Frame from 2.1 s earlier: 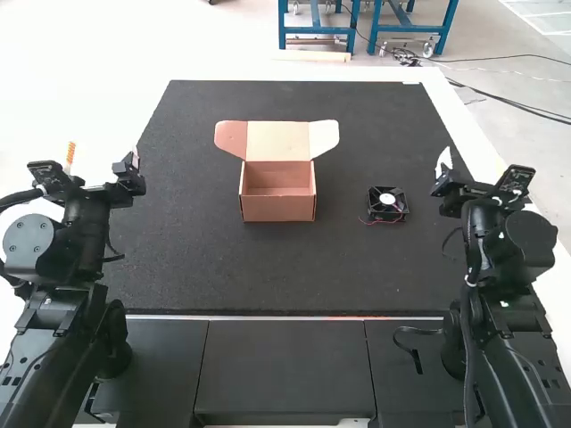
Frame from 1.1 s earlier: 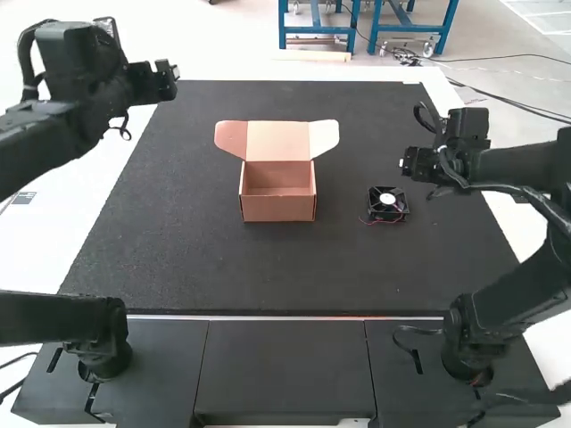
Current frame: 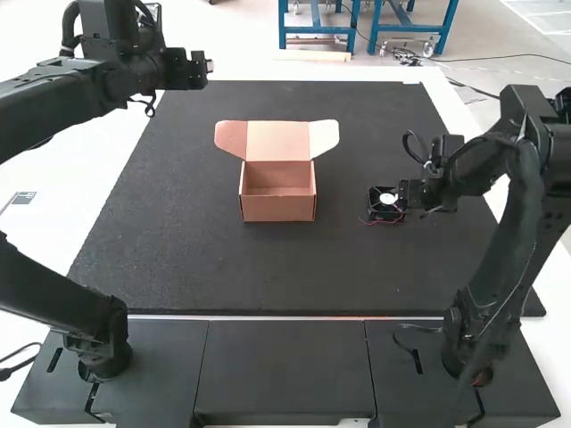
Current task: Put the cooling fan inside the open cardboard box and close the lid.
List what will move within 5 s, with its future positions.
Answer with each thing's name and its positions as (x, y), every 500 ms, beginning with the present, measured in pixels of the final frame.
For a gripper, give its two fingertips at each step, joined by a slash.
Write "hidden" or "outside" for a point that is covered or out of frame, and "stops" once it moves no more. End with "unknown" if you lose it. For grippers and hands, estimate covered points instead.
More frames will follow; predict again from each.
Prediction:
black cooling fan: (388, 203) (388, 203) (386, 205) (393, 200) (351, 185) (304, 171) (278, 160) (277, 169) (277, 176) (278, 182) (279, 186)
robot's left gripper: (167, 66)/(208, 64) (167, 67)/(208, 64) (156, 66)/(197, 64) (159, 82)/(199, 80) (162, 86)/(202, 85) (161, 92)/(202, 91) (147, 97)/(190, 96) (147, 100)/(190, 98) (148, 108)/(191, 106) (147, 112)/(189, 111) (145, 113)/(187, 111)
robot's right gripper: (399, 201)/(431, 202) (403, 202)/(410, 202) (402, 203)/(402, 203) (413, 185)/(413, 185) (383, 178)/(383, 178) (303, 170)/(303, 170) (294, 154)/(294, 154) (293, 163)/(293, 163) (292, 169)/(292, 169) (293, 176)/(293, 176) (284, 164)/(297, 162)

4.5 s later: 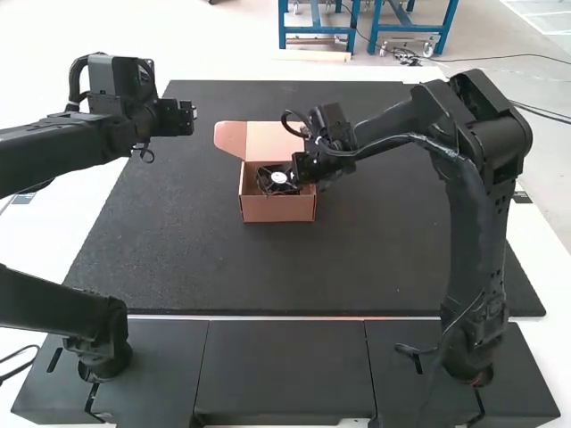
black cooling fan: (278, 182) (279, 186) (280, 191) stops
robot's left gripper: (147, 112)/(189, 111) (145, 113)/(187, 111) (180, 136)/(218, 138) (173, 138)/(210, 137) (162, 138)/(199, 136) (162, 138)/(199, 136) (162, 136)/(199, 134) (166, 124)/(203, 122) (176, 123)/(210, 121) (187, 118)/(217, 115) (195, 136)/(225, 133)
robot's right gripper: (293, 176)/(293, 176) (284, 164)/(297, 162) (301, 110)/(326, 108) (327, 115)/(351, 113) (325, 118)/(345, 116) (326, 120)/(341, 118) (331, 120)/(334, 119) (330, 116)/(332, 116) stops

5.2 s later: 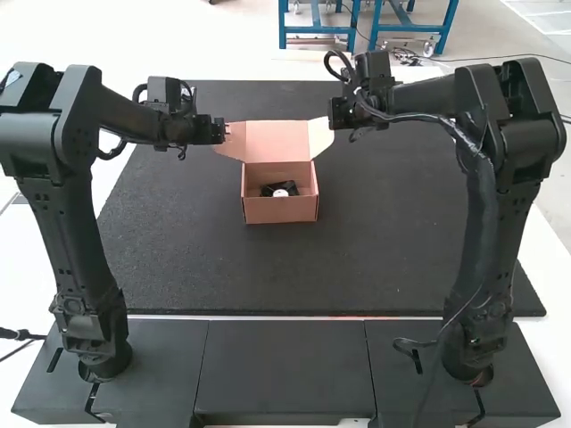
robot's left gripper: (194, 132)/(225, 129) (178, 123)/(209, 119) (181, 132)/(212, 127) (184, 129)/(214, 121) (189, 119)/(218, 110) (192, 125)/(220, 115) (194, 134)/(221, 124) (204, 126)/(217, 121) (217, 128)/(225, 125) (224, 124)/(224, 123) (230, 122)/(230, 122)

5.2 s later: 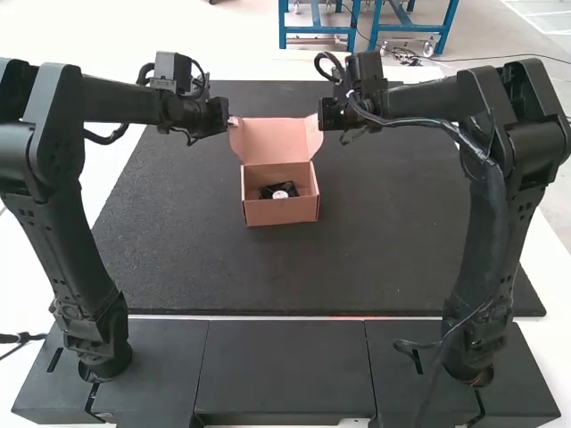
brown cardboard box: (278, 169) (278, 170) (282, 166) (284, 174) (286, 181) (287, 185) (286, 185) (286, 185) (286, 185) (286, 189) (285, 196)
robot's left gripper: (234, 123)/(234, 123) (239, 132)/(239, 132) (251, 161)/(251, 161) (251, 166)/(251, 166) (253, 177)/(253, 177) (253, 189)/(253, 189) (247, 196)/(265, 194) (238, 179)/(269, 175) (240, 75)/(272, 67) (245, 128)/(275, 123) (273, 170)/(304, 169)
robot's right gripper: (317, 118)/(318, 117) (300, 128)/(301, 127) (303, 153)/(304, 153) (308, 161)/(309, 161) (311, 174)/(313, 173) (316, 190)/(317, 190) (312, 197)/(323, 194) (303, 190)/(332, 185) (307, 200)/(336, 194) (298, 195)/(327, 189) (303, 200)/(333, 195)

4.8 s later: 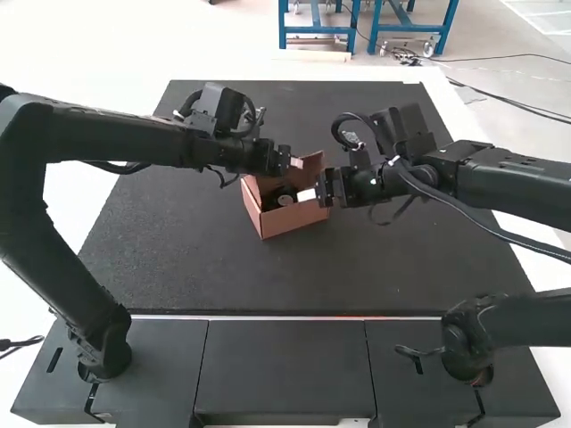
robot's left gripper: (260, 159)/(291, 156) (276, 193)/(306, 193) (276, 212)/(305, 215) (289, 155)/(320, 154) (273, 186)/(302, 186) (280, 200)/(308, 201) (259, 175)/(293, 176) (117, 110)/(167, 108) (21, 125)/(95, 120) (24, 142)/(97, 136) outside/(60, 140)
robot's right gripper: (301, 198)/(331, 193) (307, 201)/(336, 196) (316, 205)/(345, 200) (318, 208)/(348, 204) (319, 207)/(349, 204) (322, 210)/(352, 207) (345, 164)/(379, 154) (420, 147)/(472, 135) (477, 143)/(540, 146) (472, 153)/(531, 157) (469, 156)/(526, 162)

